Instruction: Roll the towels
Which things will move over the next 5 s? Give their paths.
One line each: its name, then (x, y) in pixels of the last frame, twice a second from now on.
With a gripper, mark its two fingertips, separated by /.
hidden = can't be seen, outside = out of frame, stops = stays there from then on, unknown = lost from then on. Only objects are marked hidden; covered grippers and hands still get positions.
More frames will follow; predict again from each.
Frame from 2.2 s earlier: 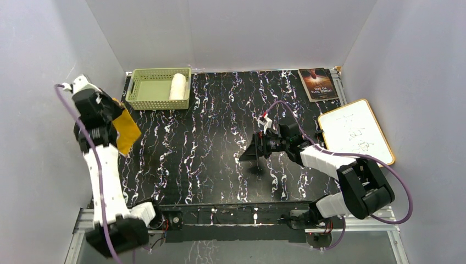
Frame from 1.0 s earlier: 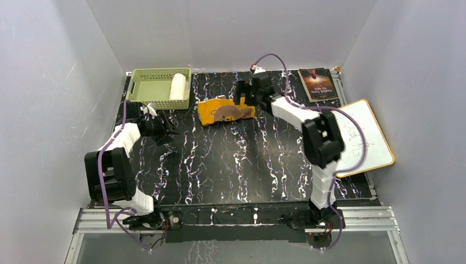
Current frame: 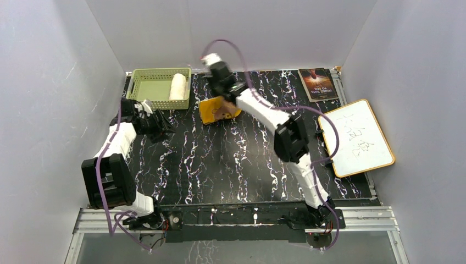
yellow bear-print towel: (219, 110) (186, 122) (248, 119) (259, 118) (255, 118) (252, 122) (238, 130) (229, 135) (229, 135) (228, 135) (221, 130)
robot's left gripper: (169, 137)/(176, 131) (146, 114)/(153, 106) (173, 127)/(181, 121) (221, 128)/(231, 126) (237, 124)/(250, 126) (223, 131)/(224, 131) (165, 133)/(184, 132) (179, 134)/(194, 133) (193, 116)/(205, 117) (206, 116)/(207, 116) (193, 111)/(194, 111)
robot's right gripper: (213, 89)/(214, 88) (218, 75)/(220, 74) (259, 112)/(278, 112) (278, 109)/(296, 113) (287, 131)/(304, 137) (293, 130)/(294, 131) (295, 134)/(313, 145) (286, 121)/(305, 129) (280, 124)/(298, 129) (279, 130)/(297, 135) (282, 127)/(283, 128)

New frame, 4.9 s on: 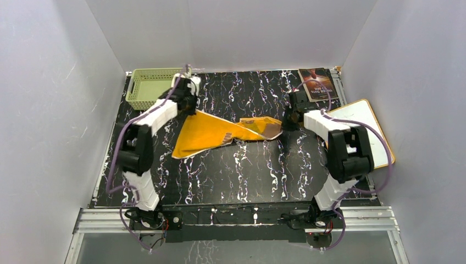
yellow bear-print towel: (221, 133) (222, 111) (229, 130) (234, 145) (234, 145) (234, 145) (203, 142) (191, 143) (187, 146) (186, 151) (187, 152)
robot's left gripper: (193, 112)/(194, 112) (161, 107)/(162, 107) (176, 95)/(179, 95) (164, 121)/(183, 118) (185, 130)/(193, 129) (193, 130)/(197, 128) (152, 133)/(156, 130) (147, 135)/(151, 132) (149, 135)/(153, 132) stops
robot's right gripper: (282, 128)/(283, 128) (287, 114)/(289, 114) (278, 90)/(284, 94) (270, 112)/(288, 120) (279, 125)/(292, 130) (270, 120)/(281, 123) (241, 116)/(258, 117) (236, 125)/(248, 125) (224, 136)/(233, 134) (227, 157)/(232, 158) (236, 97)/(242, 97)

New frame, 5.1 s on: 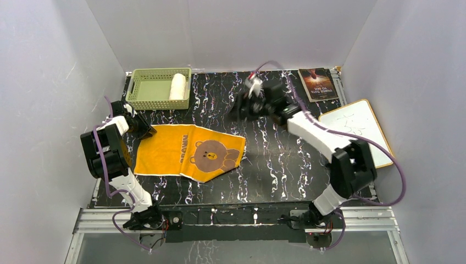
yellow bear-print towel: (188, 152) (188, 152) (188, 152) (189, 154) (190, 159) (184, 152) (181, 150) (187, 146) (198, 139) (202, 136) (200, 140)
robot's left gripper: (152, 135)/(156, 131) (153, 135)/(157, 131) (153, 135)/(157, 132) (153, 135)/(157, 132) (174, 140)/(179, 137) (153, 124)/(158, 122) (152, 125)/(157, 122) (152, 125)/(157, 122) (158, 124)/(164, 121) (163, 124)/(168, 122) (154, 131)/(166, 125)
robot's right gripper: (223, 120)/(235, 119) (218, 173)/(230, 158) (219, 176)/(224, 160) (221, 170)/(222, 168) (203, 153)/(208, 144) (222, 157)/(237, 143) (222, 157)/(236, 151) (224, 161)/(234, 156) (247, 124)/(257, 122) (249, 118)/(261, 114) (248, 116)/(250, 115)

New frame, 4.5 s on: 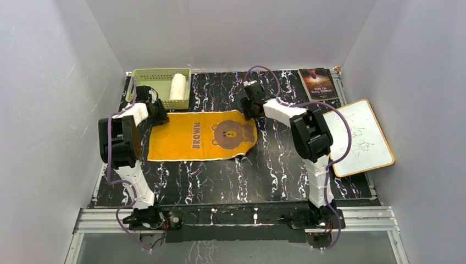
yellow bear-print towel: (202, 136) (200, 140) (199, 140) (199, 140) (197, 120) (194, 99) (203, 134) (214, 162) (214, 156) (214, 155) (226, 151)
robot's left gripper: (163, 124)/(168, 121) (153, 131)/(165, 125) (145, 132)/(158, 127) (143, 128)/(153, 124) (148, 127)/(148, 126) (132, 91)/(132, 90) (123, 106)/(124, 105) (159, 139)/(160, 139) (151, 126)/(164, 119) (150, 126)/(164, 118) (165, 135)/(178, 128)
robot's right gripper: (249, 118)/(261, 114) (249, 116)/(250, 115) (249, 116)/(250, 116) (248, 117)/(250, 116) (251, 123)/(252, 122) (256, 93)/(258, 92) (275, 112)/(276, 112) (269, 140)/(270, 140) (259, 119)/(274, 118) (235, 145)/(243, 144) (258, 141)/(268, 143)

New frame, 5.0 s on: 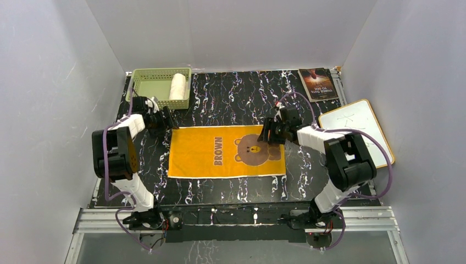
yellow bear-print towel: (227, 151) (228, 150) (228, 150) (227, 149) (227, 148) (227, 146) (228, 139) (228, 136) (228, 139) (228, 144) (229, 147)
robot's left gripper: (165, 134)/(178, 128) (167, 131)/(177, 128) (168, 131)/(174, 131) (172, 129)/(173, 129) (172, 129)/(173, 129) (172, 129)/(173, 129) (173, 126)/(174, 126) (172, 107)/(173, 107) (173, 126)/(174, 126) (175, 137)/(175, 137) (174, 139)/(174, 139)
robot's right gripper: (258, 140)/(268, 141) (257, 126)/(270, 126) (263, 114)/(278, 115) (273, 121)/(289, 124) (270, 122)/(286, 122) (276, 122)/(278, 122) (278, 114)/(279, 114) (279, 105)/(281, 105) (284, 116)/(285, 116) (285, 135)/(287, 136) (286, 143)/(287, 143)

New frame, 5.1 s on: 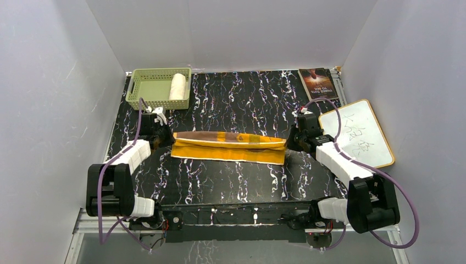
yellow bear-print towel: (229, 147) (229, 147) (229, 147) (230, 144) (232, 137) (234, 133) (231, 134) (220, 134) (212, 133) (208, 133) (213, 133)
robot's left gripper: (174, 140)/(175, 140) (160, 131)/(179, 126) (181, 124)/(188, 121) (182, 141)/(190, 135) (169, 131)/(180, 123) (179, 153)/(187, 145) (184, 153)/(185, 152) (166, 145)/(167, 145) (146, 138)/(147, 138) (189, 111)/(190, 111) (224, 118)/(224, 118)
robot's right gripper: (286, 145)/(287, 145) (280, 135)/(295, 140) (262, 128)/(277, 132) (270, 141)/(283, 147) (269, 116)/(281, 122) (268, 110)/(279, 116) (264, 109)/(275, 115) (257, 110)/(269, 115) (256, 118)/(271, 121) (264, 117)/(281, 120) (265, 119)/(283, 123)

